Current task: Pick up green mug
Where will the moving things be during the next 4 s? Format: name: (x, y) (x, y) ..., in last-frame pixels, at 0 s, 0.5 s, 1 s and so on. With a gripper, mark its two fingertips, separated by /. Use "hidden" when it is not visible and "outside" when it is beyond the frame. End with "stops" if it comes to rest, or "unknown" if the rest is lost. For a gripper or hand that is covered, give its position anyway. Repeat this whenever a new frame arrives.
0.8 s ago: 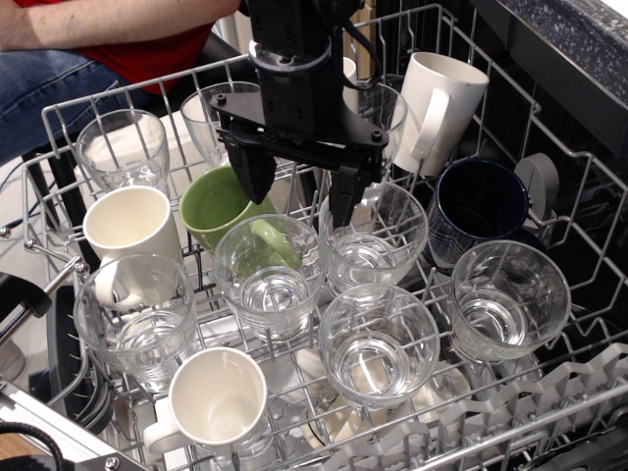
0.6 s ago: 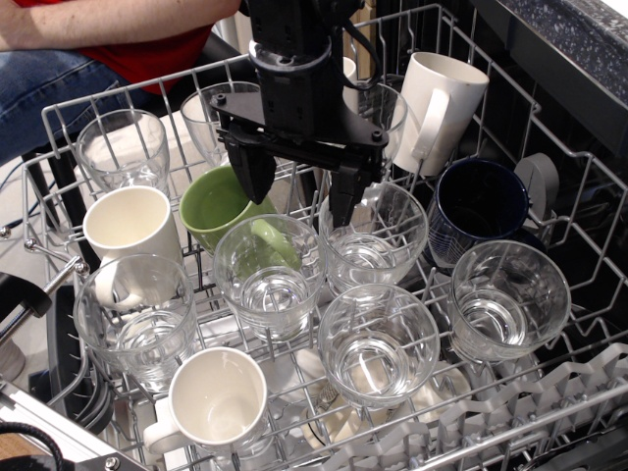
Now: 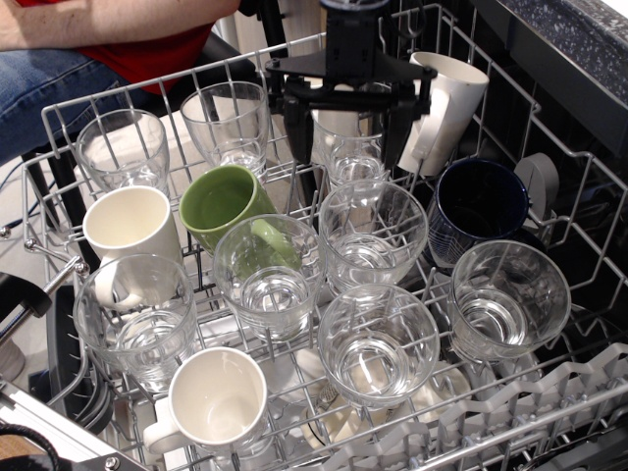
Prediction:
black robot gripper: (303, 164)/(389, 169) (280, 161)/(352, 142) (269, 168)/(329, 145) (248, 169)/(306, 149) (223, 182)/(282, 166) (218, 211)/(274, 194) (234, 211)/(276, 200) (254, 205)/(279, 203) (256, 190)/(278, 193)

